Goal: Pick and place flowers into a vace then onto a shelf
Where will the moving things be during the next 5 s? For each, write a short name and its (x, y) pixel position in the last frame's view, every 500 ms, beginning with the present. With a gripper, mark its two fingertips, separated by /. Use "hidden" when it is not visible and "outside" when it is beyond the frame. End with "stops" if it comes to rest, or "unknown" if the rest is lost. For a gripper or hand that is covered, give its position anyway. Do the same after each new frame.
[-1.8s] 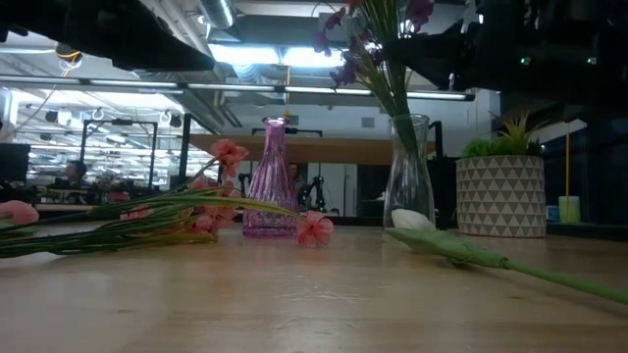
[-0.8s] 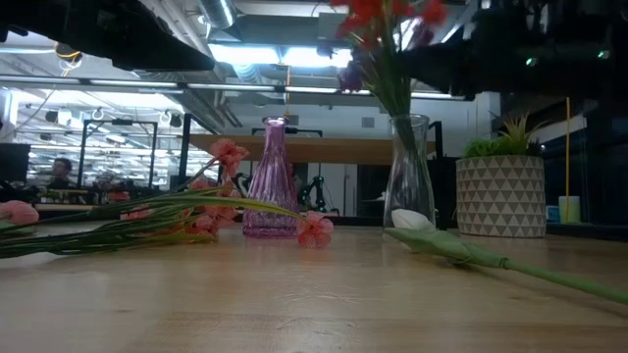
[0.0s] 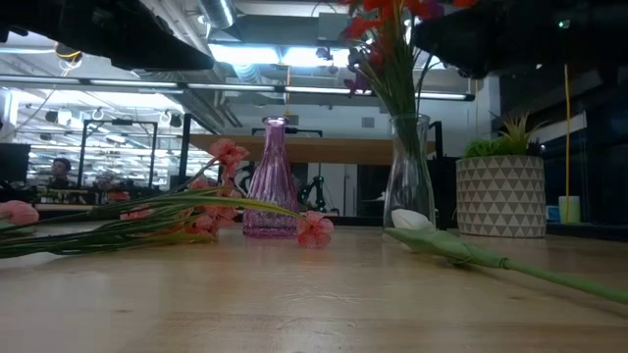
white tulip: (486, 256) (486, 256) (486, 256) (486, 256) (486, 256) (486, 256) (486, 256) (486, 256) (486, 256) (482, 245) (475, 228)
robot's left gripper: (213, 63)/(212, 63) (213, 63)/(212, 63) (202, 61)/(201, 61) (190, 58)/(190, 58) (188, 68)/(188, 68) (186, 75)/(186, 75) stops
robot's right gripper: (414, 28)/(414, 41) (438, 20)/(433, 35) (460, 45)/(458, 63) (501, 28)/(495, 52) outside (499, 52)/(499, 54) (491, 103)/(499, 121) (482, 204)/(514, 213) (469, 235)/(506, 242) (459, 273)/(494, 270) (474, 269)/(485, 268)

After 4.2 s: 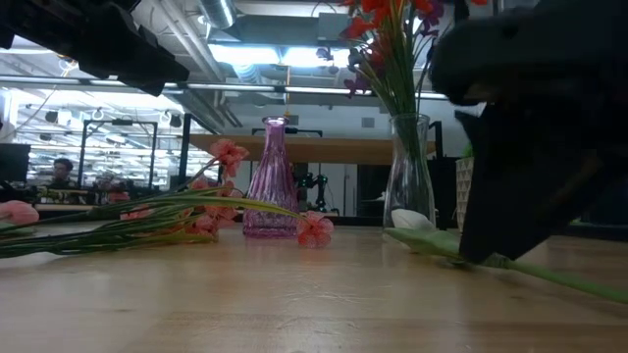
white tulip: (486, 256) (479, 239) (472, 221) (470, 173) (469, 116) (467, 60) (502, 57) (505, 43) (501, 28) (499, 20) (496, 11)
robot's left gripper: (186, 75)/(186, 74) (186, 75)/(186, 75) (186, 76)/(185, 76) (185, 78)/(184, 78) (185, 79)/(184, 79) (184, 81)/(184, 80) (192, 77)/(191, 77) (200, 80)/(200, 80) stops
robot's right gripper: (463, 262)/(500, 261) (470, 275)/(494, 272) (488, 240)/(489, 240) (457, 139)/(458, 139) (408, 46)/(408, 47) (419, 6)/(419, 6) outside outside outside outside outside

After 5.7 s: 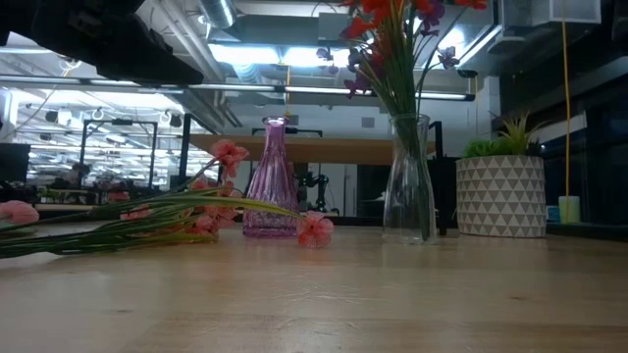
white tulip: (494, 6) (483, 14) (461, 41) (435, 43) (412, 57) (406, 62) (403, 63) (401, 67) (404, 75) (409, 82) (412, 81)
robot's right gripper: outside outside outside outside outside (415, 4)/(415, 4) (414, 13)/(414, 13) (412, 22)/(411, 23) (408, 39)/(408, 39) (406, 50)/(405, 52) (411, 44)/(408, 50)

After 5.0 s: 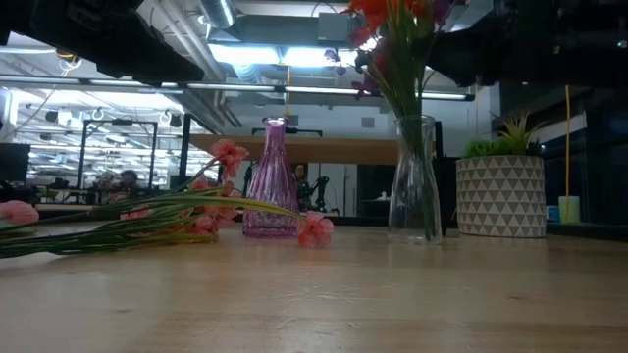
white tulip: (412, 81) (432, 105) stops
robot's left gripper: (202, 75)/(202, 75) (202, 75)/(202, 75) (202, 75)/(202, 75) (201, 75)/(201, 75) (200, 74)/(200, 74) (200, 74)/(200, 74) (197, 72)/(195, 71) (208, 77)/(195, 64) (213, 70)/(201, 51) (204, 80)/(195, 64) (147, 105)/(148, 88)
robot's right gripper: (411, 44)/(408, 50) (423, 43)/(419, 51) (430, 50)/(425, 59) (436, 47)/(430, 58) (462, 52)/(456, 64) (490, 39)/(485, 52) (512, 47)/(510, 50) (521, 74)/(520, 75) (514, 68)/(513, 68) (511, 76)/(510, 76) (532, 75)/(531, 75)

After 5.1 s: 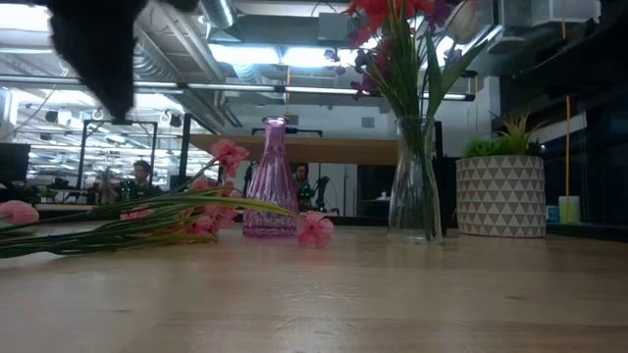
pink flower bunch: (167, 214) (167, 214) (168, 214) (177, 215) (173, 209) (189, 147) (226, 53) (184, 12) (138, 20) (156, 43) (208, 51)
robot's left gripper: (123, 122)/(127, 110) (68, 193)/(80, 202) (76, 230)/(88, 248) (90, 241)/(98, 251) (78, 247)/(79, 250) (85, 179)/(85, 179) (88, 23)/(88, 22) outside (162, 16)/(162, 16) outside outside
robot's right gripper: (535, 74)/(535, 75) (543, 83)/(542, 83) (543, 84)/(542, 84) (543, 84)/(542, 84) (543, 84)/(542, 84) (543, 84)/(542, 84) (543, 84)/(542, 84) (543, 84)/(543, 84) (543, 82)/(542, 82) (543, 81)/(542, 81) (541, 74)/(540, 74)

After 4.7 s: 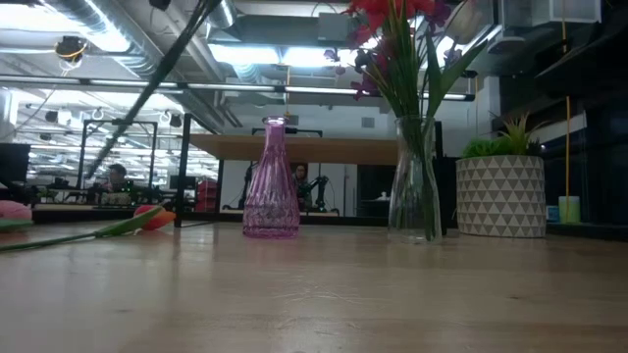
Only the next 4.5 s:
pink flower bunch: (172, 54) (232, 49) (262, 39) (267, 39) (269, 47) (268, 61) (278, 75) (280, 83) (281, 87) (281, 95)
robot's left gripper: outside outside outside outside outside (270, 5)/(270, 5) (286, 48)/(286, 48) (289, 63)/(290, 63) (289, 67)/(290, 67) (288, 75)/(289, 73)
robot's right gripper: (543, 81)/(542, 82) (540, 70)/(539, 70) (534, 71)/(533, 71) (499, 86)/(498, 86) stops

